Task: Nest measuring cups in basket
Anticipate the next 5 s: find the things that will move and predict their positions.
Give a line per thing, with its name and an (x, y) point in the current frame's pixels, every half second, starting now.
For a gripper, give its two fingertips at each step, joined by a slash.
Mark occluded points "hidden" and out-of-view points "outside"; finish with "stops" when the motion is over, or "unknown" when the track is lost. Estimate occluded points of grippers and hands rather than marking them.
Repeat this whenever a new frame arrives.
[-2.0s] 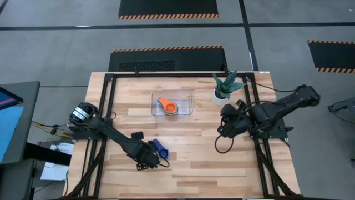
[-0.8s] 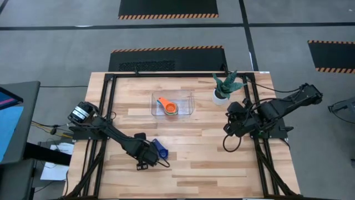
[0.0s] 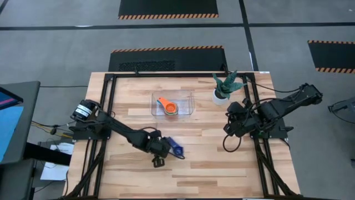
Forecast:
blue measuring cup: (175, 147) (180, 147) (183, 146) (184, 145) (184, 145) hidden (161, 106) hidden hidden hidden hidden
robot's left gripper: (165, 151)/(165, 151) (176, 153)/(176, 153) (187, 149)/(186, 152) (185, 153)/(183, 159) (182, 152)/(180, 158) (181, 147)/(181, 148) (171, 115)/(171, 115) (158, 97)/(158, 97) (168, 105)/(168, 105) (172, 112)/(172, 112) (173, 111)/(173, 111)

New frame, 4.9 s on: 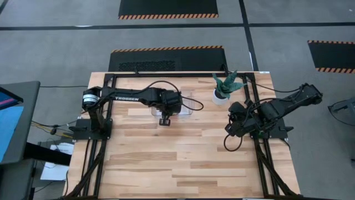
robot's left gripper: (172, 112)/(172, 112) (173, 111)/(173, 112) (170, 111)/(170, 111) (170, 112)/(170, 113) (171, 112)/(171, 112) (171, 110)/(171, 111) (171, 109)/(171, 113) (166, 102)/(167, 107) (152, 107)/(154, 112) (150, 115)/(148, 121) (144, 112)/(142, 117)
robot's right gripper: (228, 115)/(229, 114) (228, 115)/(229, 114) (228, 115)/(229, 114) (228, 115)/(229, 114) (228, 115)/(229, 114) (228, 115)/(229, 114) (228, 115)/(229, 114) (228, 116)/(229, 115) (224, 119)/(225, 118) (217, 122)/(217, 121) (226, 122)/(226, 121)

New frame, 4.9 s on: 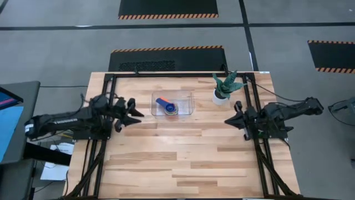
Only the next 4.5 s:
robot's left gripper: (144, 117)/(142, 121) (143, 106)/(143, 110) (143, 104)/(144, 108) (144, 108)/(145, 111) (142, 111)/(143, 114) (139, 108)/(139, 112) stops

